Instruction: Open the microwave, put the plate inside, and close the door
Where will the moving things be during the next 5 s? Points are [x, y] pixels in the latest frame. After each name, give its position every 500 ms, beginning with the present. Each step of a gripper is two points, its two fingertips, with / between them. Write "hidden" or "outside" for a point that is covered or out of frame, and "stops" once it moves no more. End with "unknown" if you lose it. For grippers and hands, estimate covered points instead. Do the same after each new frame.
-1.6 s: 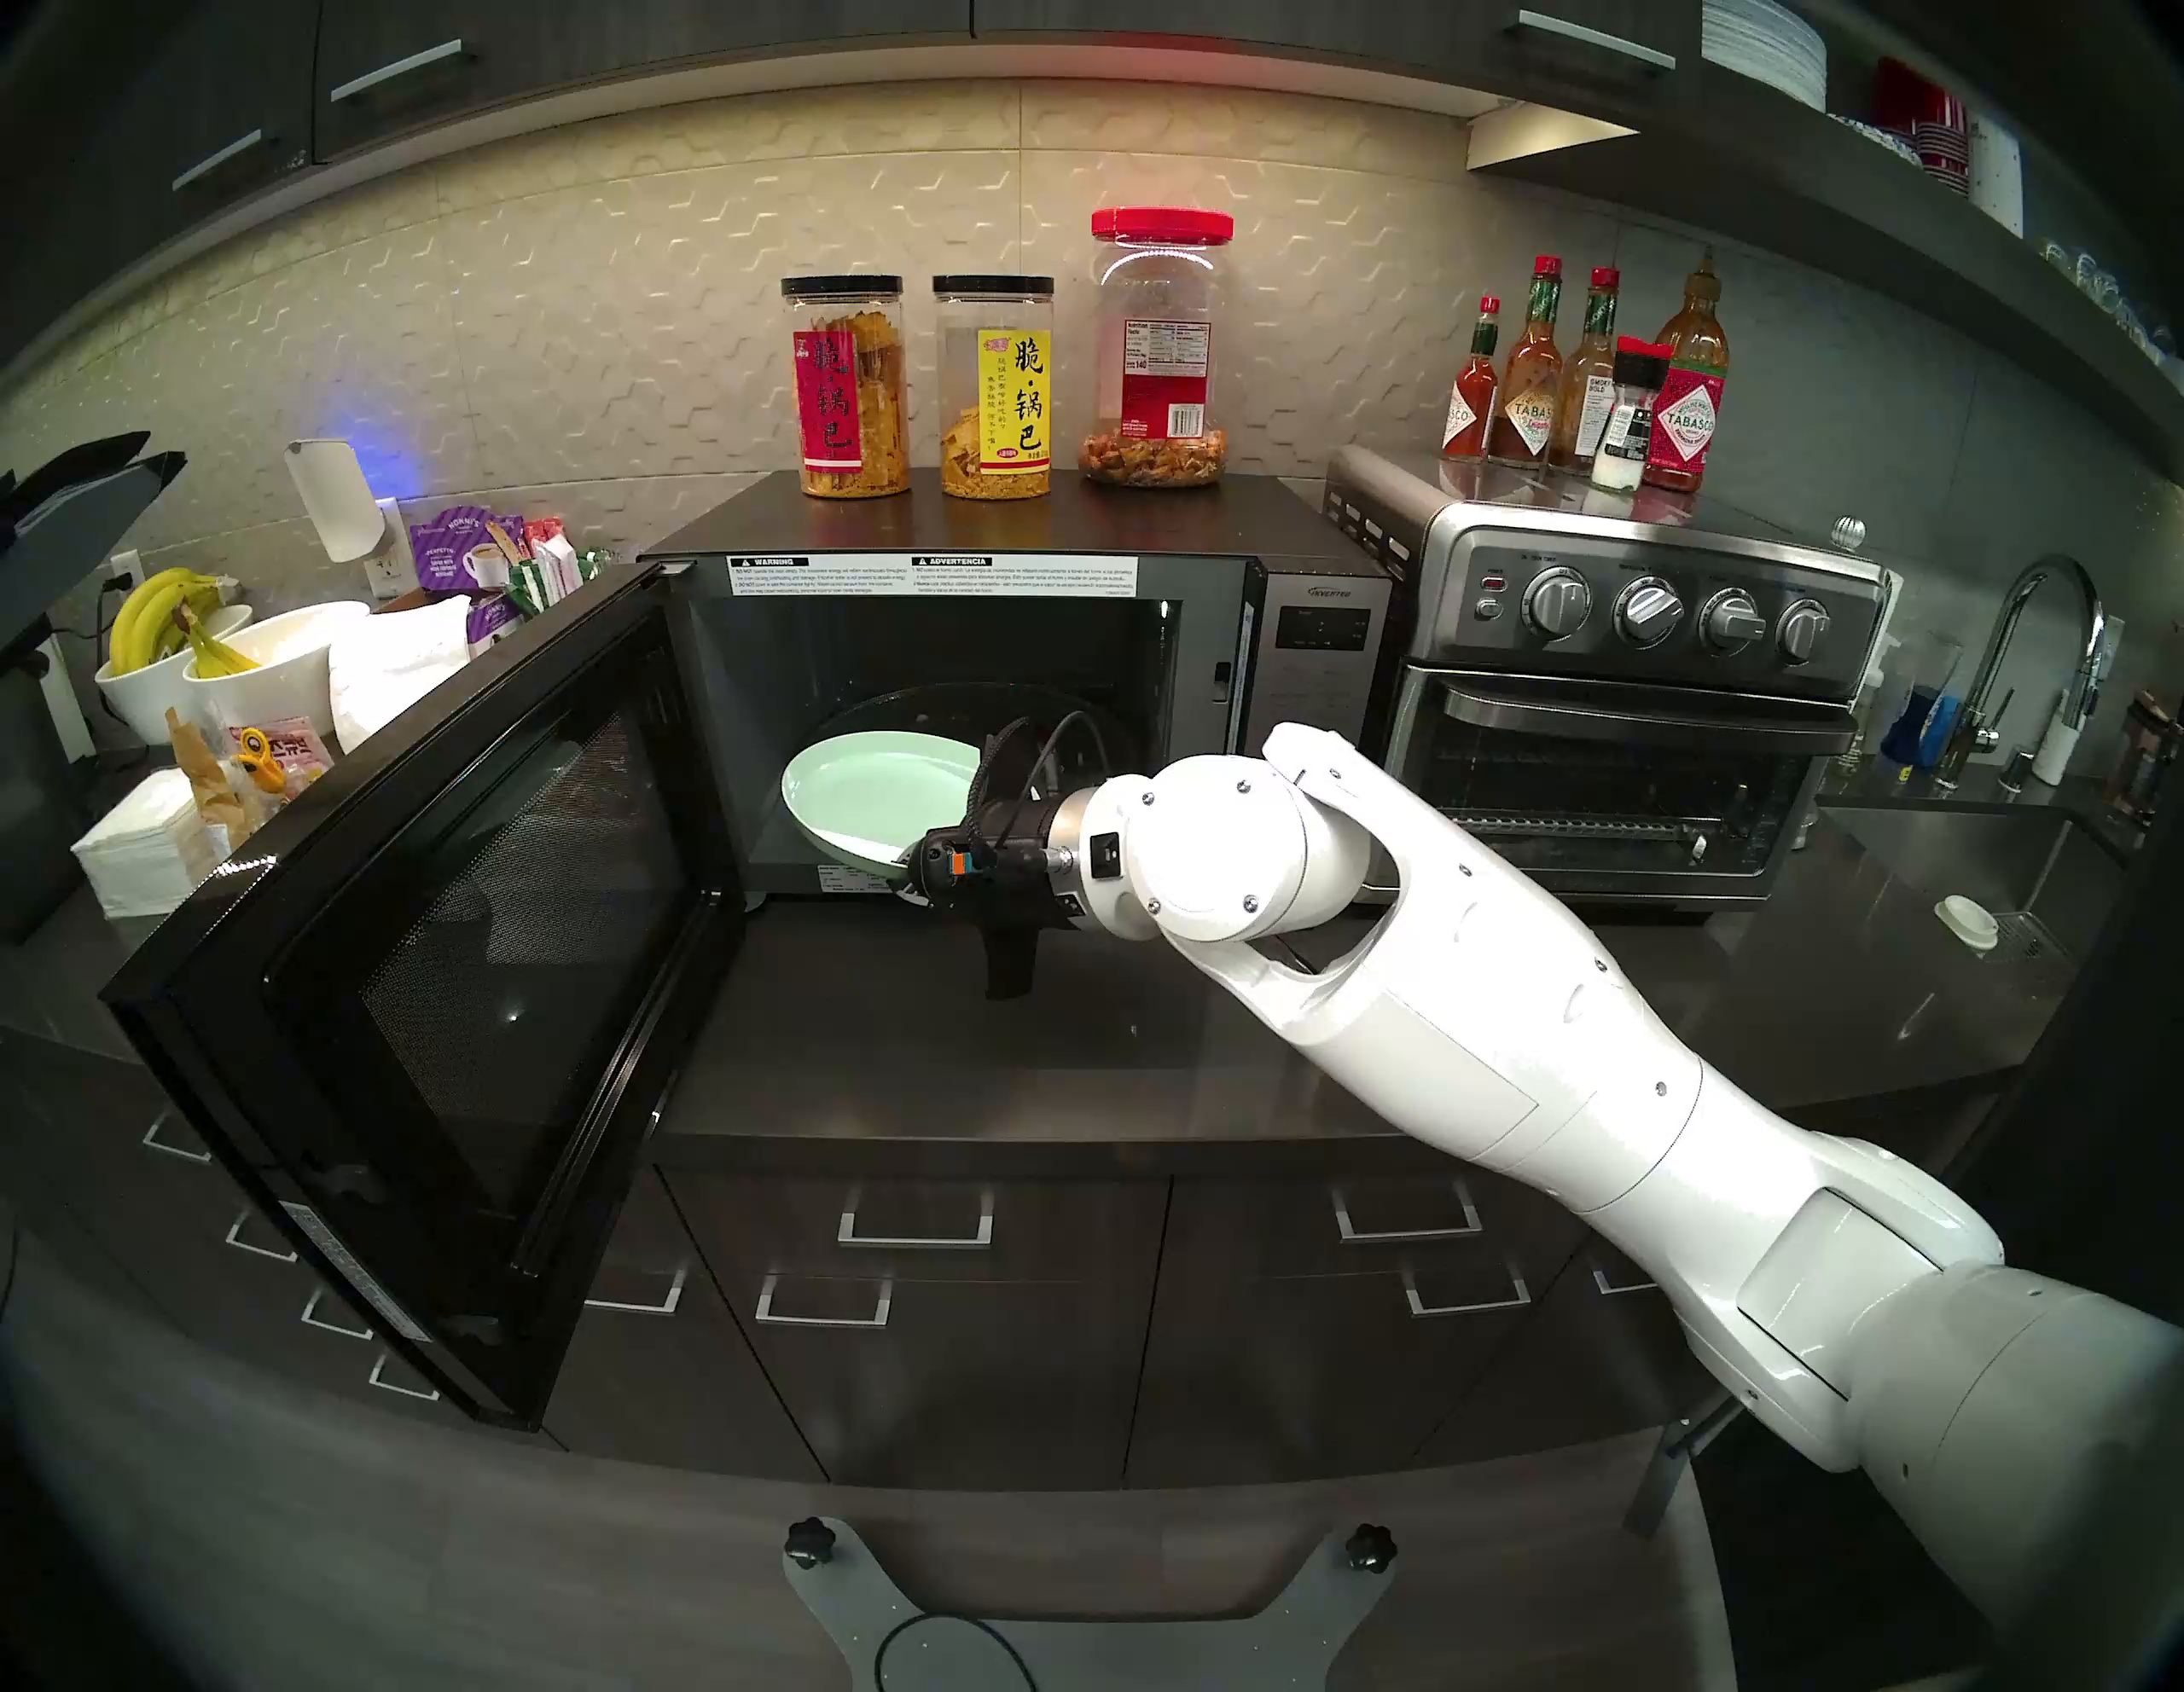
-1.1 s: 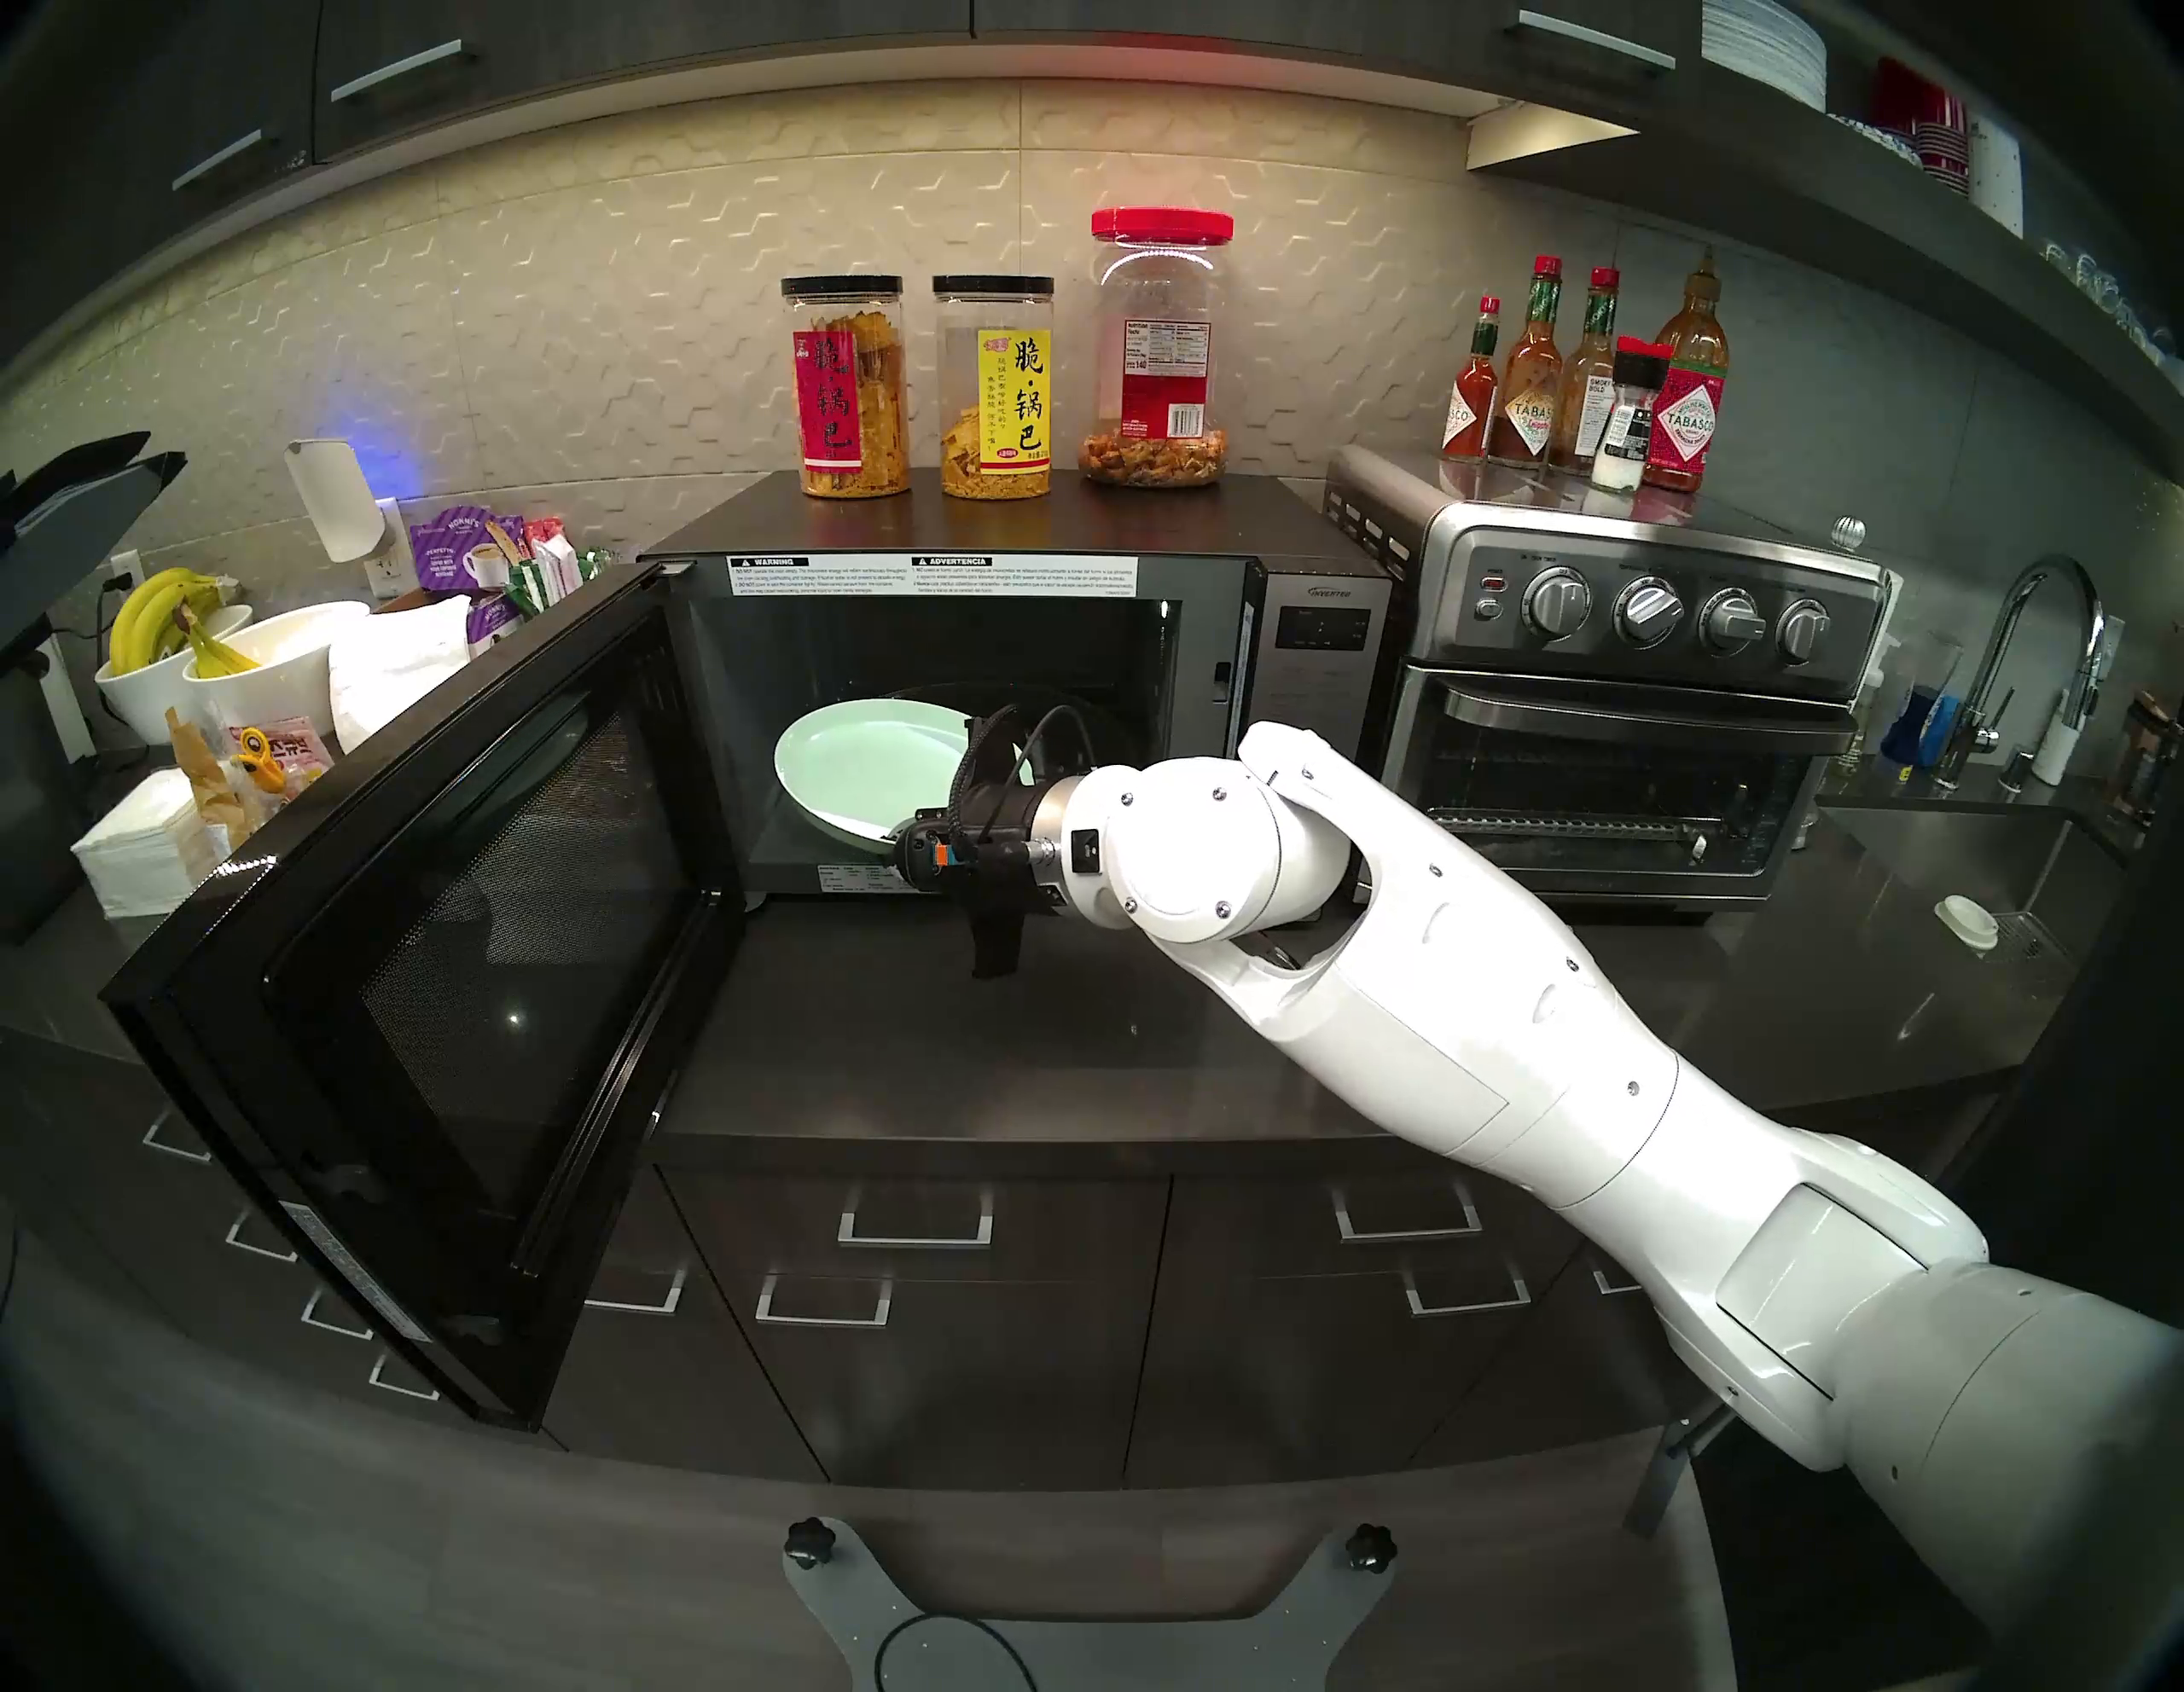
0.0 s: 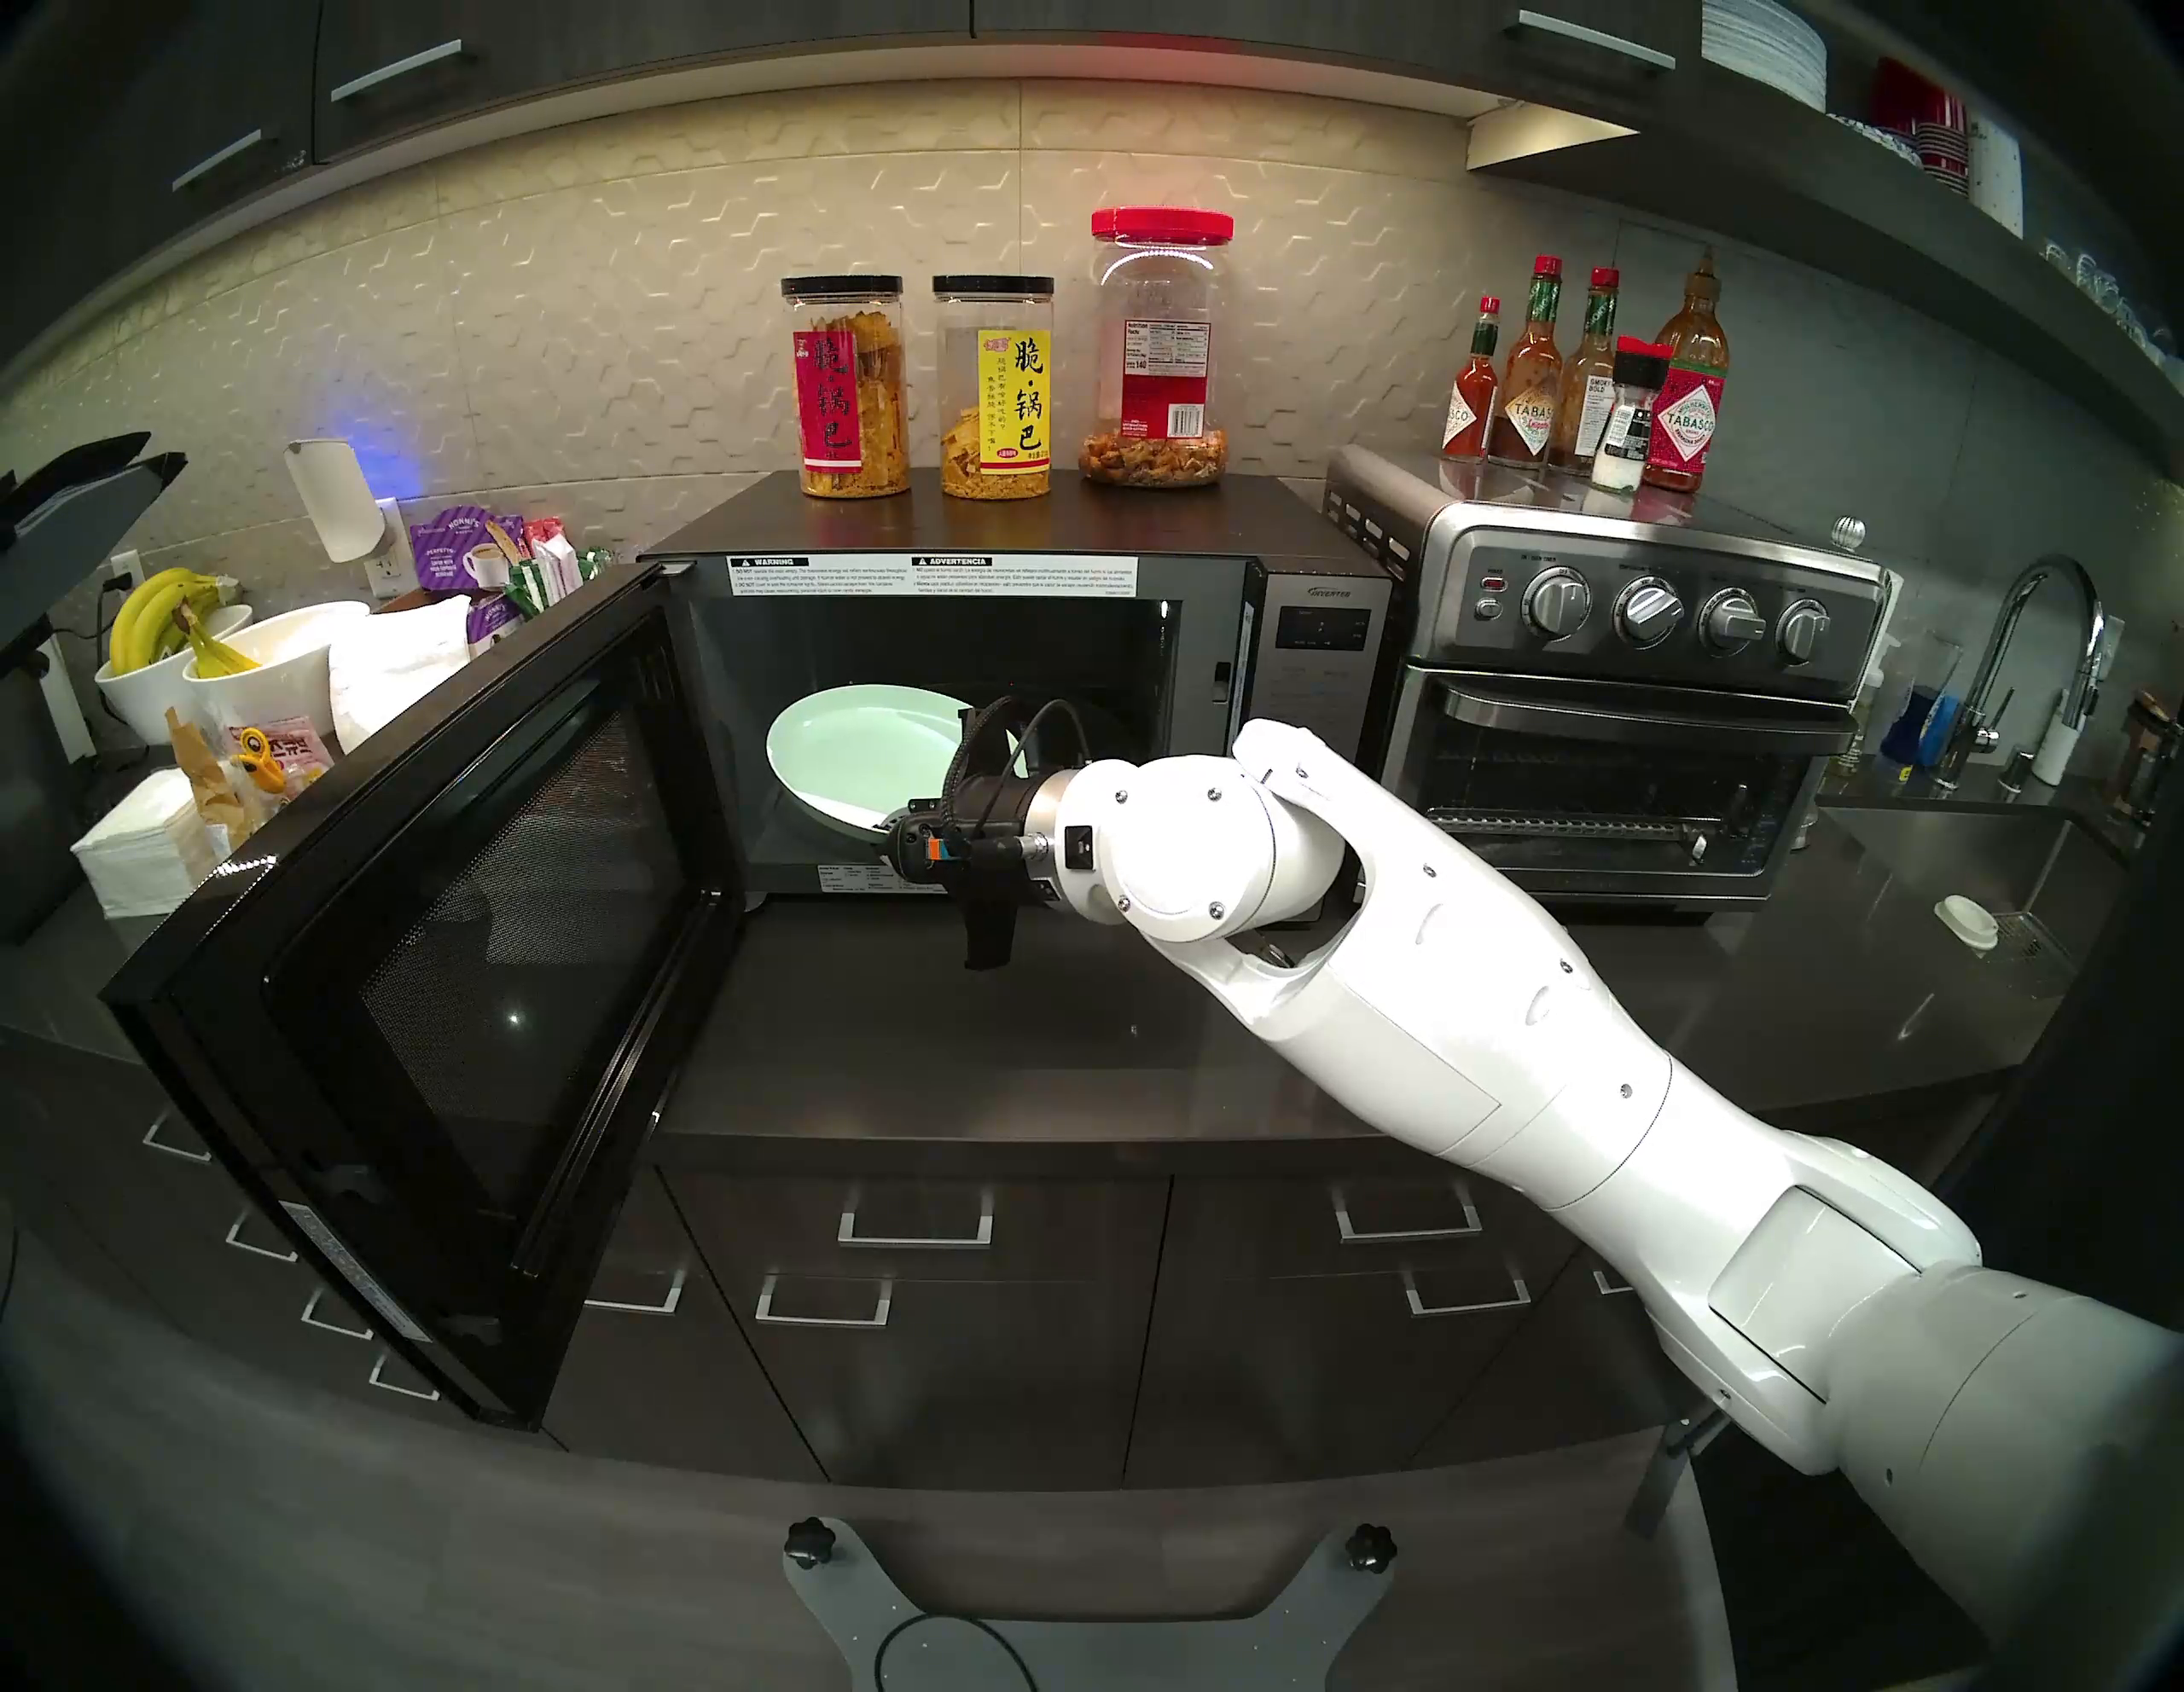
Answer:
pale green plate: [877, 757] [885, 757] [893, 757] [912, 752] [935, 738] [932, 731] [930, 735] [935, 740] stops
robot's right gripper: [884, 838]/[884, 842] [883, 838]/[883, 842] [887, 841]/[888, 845] [908, 835]/[908, 839] [921, 802]/[921, 805] [914, 794]/[914, 797] [917, 797]/[918, 800] [928, 796]/[928, 799] stops

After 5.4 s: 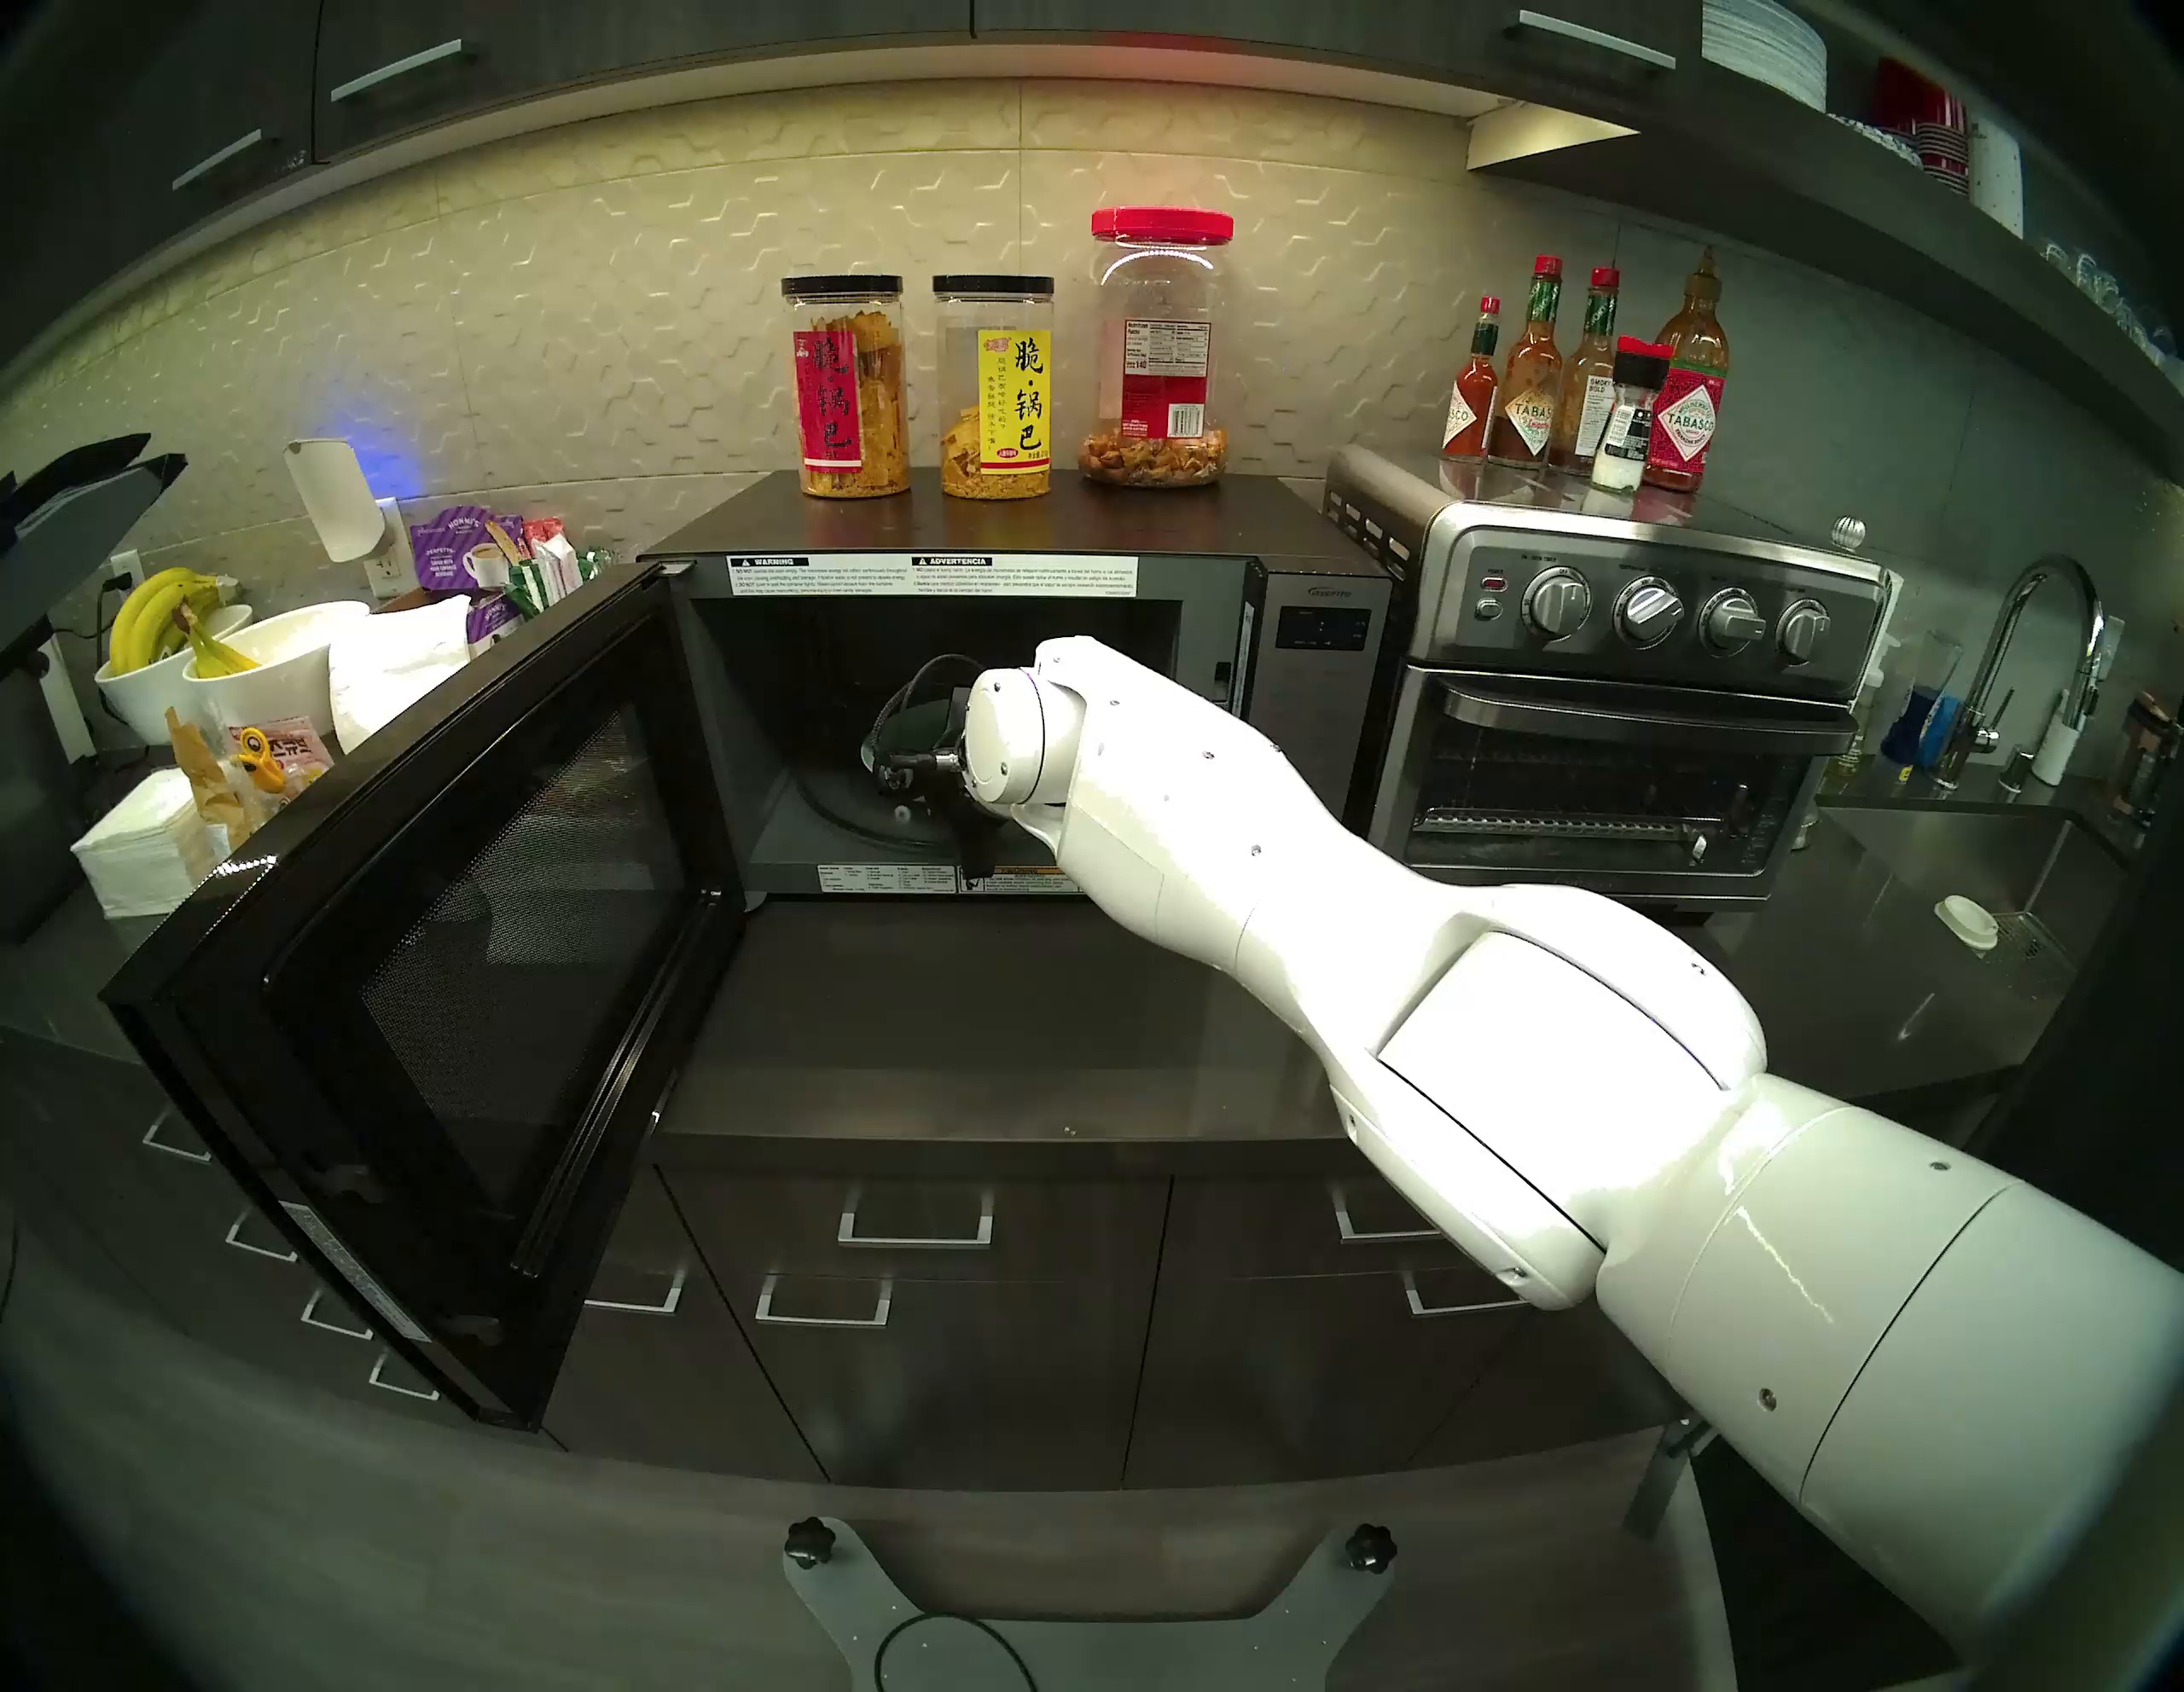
robot's right gripper: [933, 798]/[933, 801] [919, 777]/[920, 795] [922, 777]/[923, 800] [922, 780]/[924, 804] [921, 767]/[925, 821] [917, 738]/[923, 819] [926, 727]/[932, 814] [924, 713]/[931, 801] [919, 724]/[926, 813] [929, 732]/[936, 822] [939, 729]/[946, 823]

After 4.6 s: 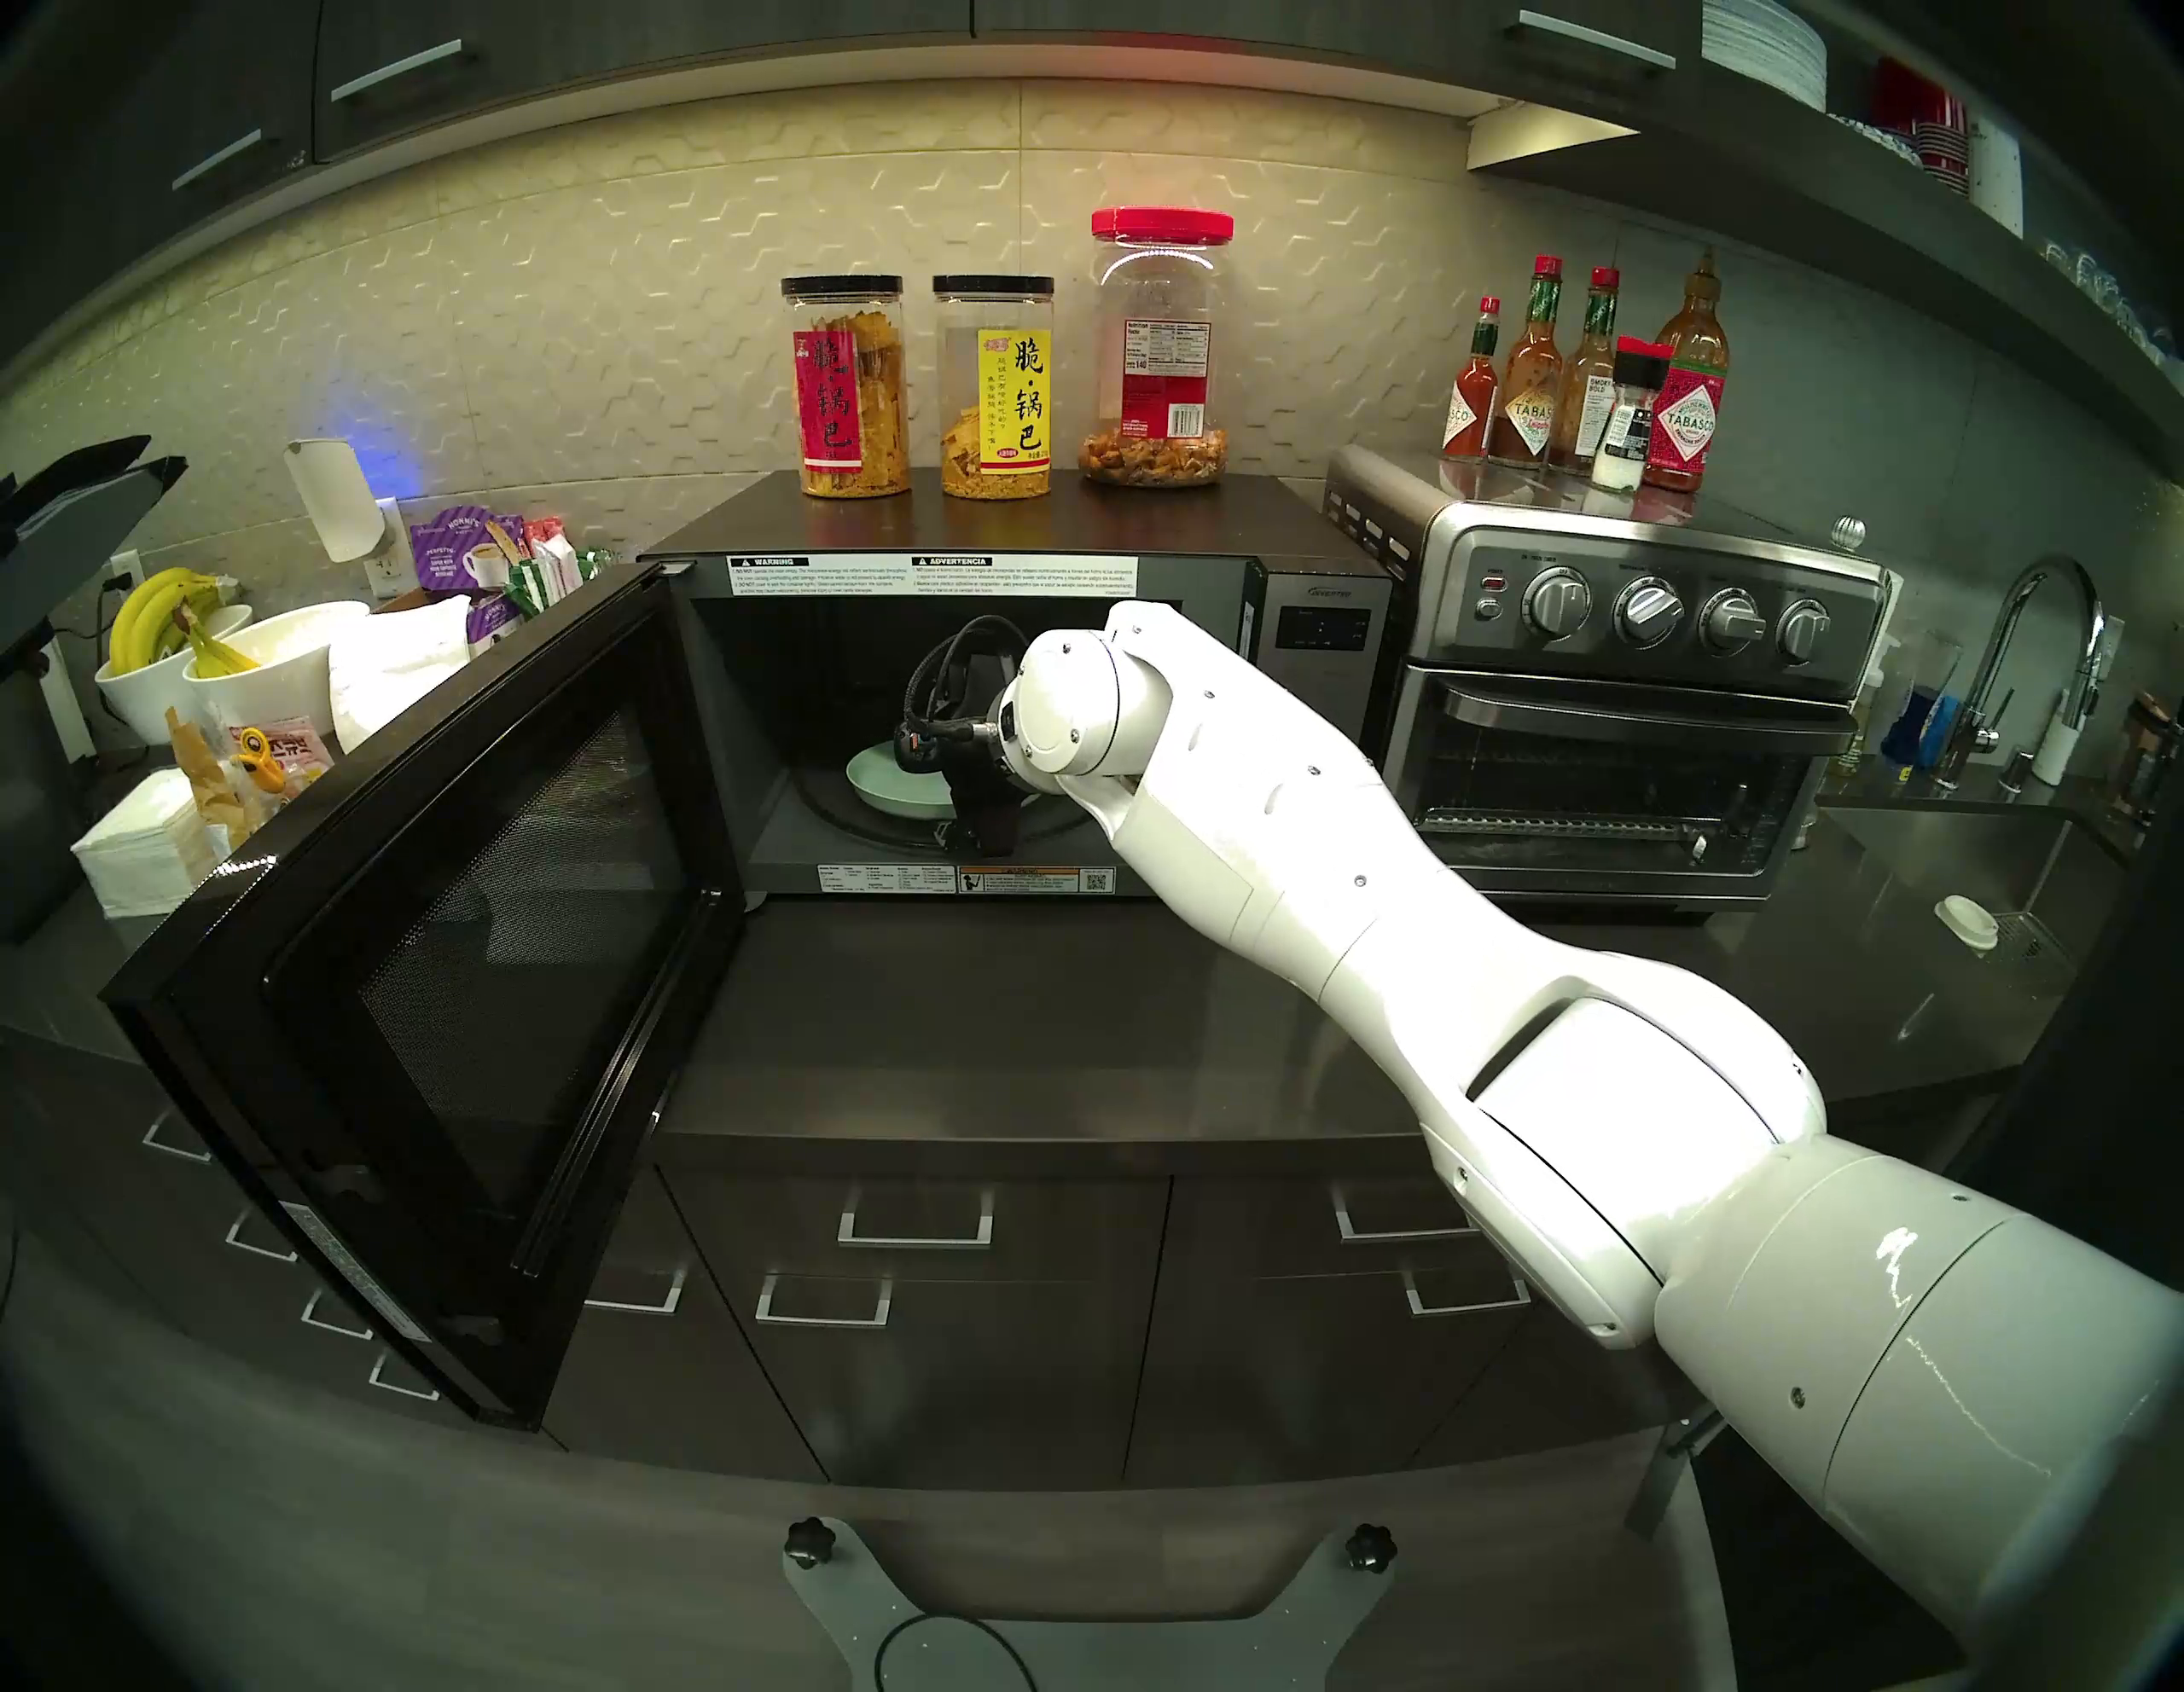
robot's right gripper: [930, 729]/[937, 822] [943, 732]/[950, 826] [953, 736]/[960, 831] [958, 734]/[965, 831] [966, 746]/[972, 844] [947, 782]/[954, 864] [921, 779]/[928, 860] [915, 751]/[921, 824] [921, 761]/[927, 834] [914, 776]/[921, 856] [914, 804]/[923, 890]

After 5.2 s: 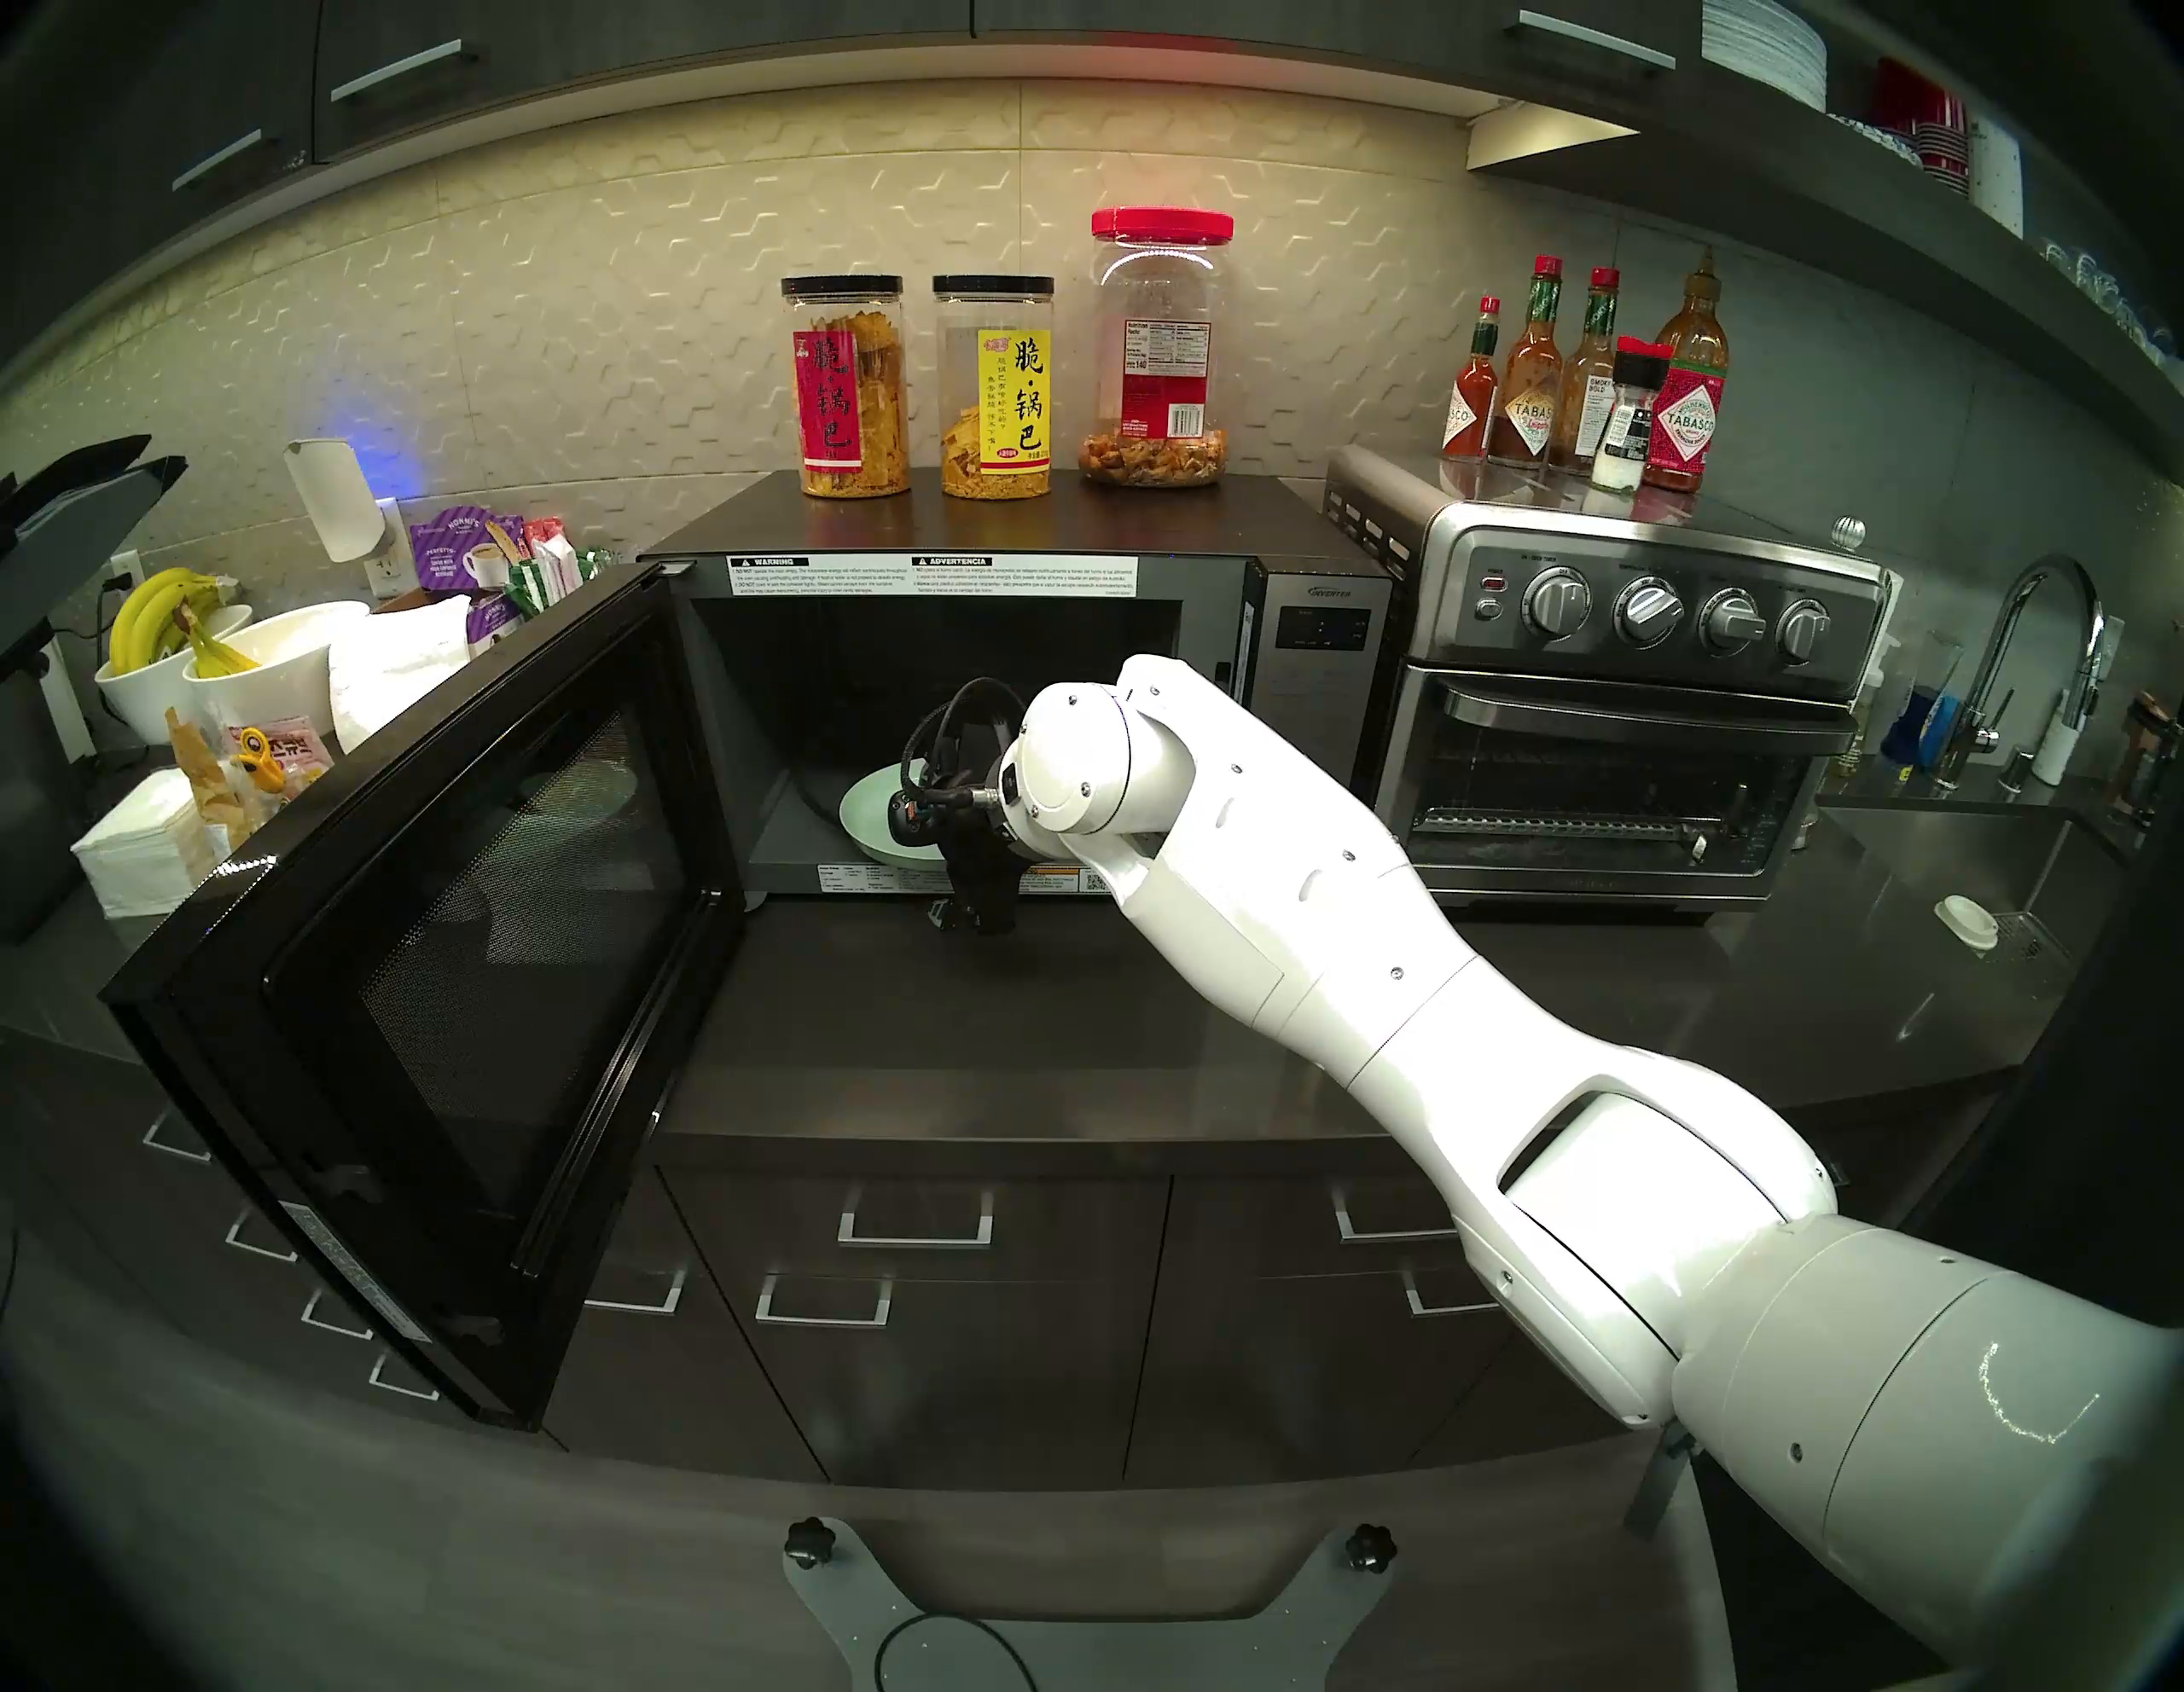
robot's right gripper: [921, 809]/[931, 903] [936, 802]/[947, 898] [960, 793]/[972, 894] [989, 819]/[1005, 926] [1035, 814]/[1045, 928] [1079, 837]/[1083, 951] [1095, 830]/[1095, 946] [1094, 822]/[1094, 939] [1094, 820]/[1093, 937] [1077, 830]/[1080, 950] [1047, 863]/[1057, 979]

